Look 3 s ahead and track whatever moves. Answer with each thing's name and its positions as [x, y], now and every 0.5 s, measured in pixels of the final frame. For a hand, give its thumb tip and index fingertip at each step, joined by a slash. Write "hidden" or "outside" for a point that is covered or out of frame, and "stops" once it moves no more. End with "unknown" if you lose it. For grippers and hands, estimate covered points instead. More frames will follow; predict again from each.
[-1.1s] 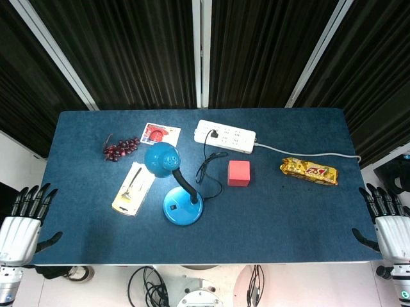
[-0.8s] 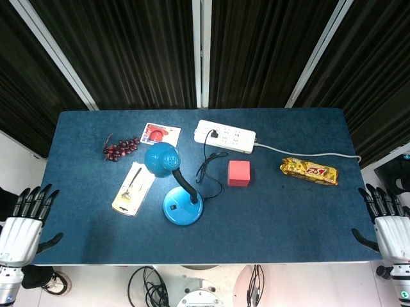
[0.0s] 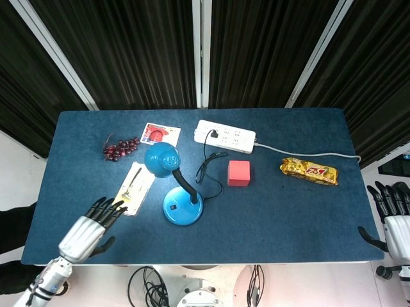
left hand: [114, 237]/[127, 208] [149, 238]/[167, 214] [159, 233]/[176, 211] [160, 232]/[178, 210] [160, 232]/[178, 211] [160, 230]/[177, 209] [93, 223]/[97, 186]
right hand: [359, 227]/[368, 186] [364, 228]/[373, 187] [365, 228]/[374, 187] [367, 228]/[377, 187] [368, 228]/[377, 188] [368, 228]/[379, 187] [358, 230]/[364, 191]

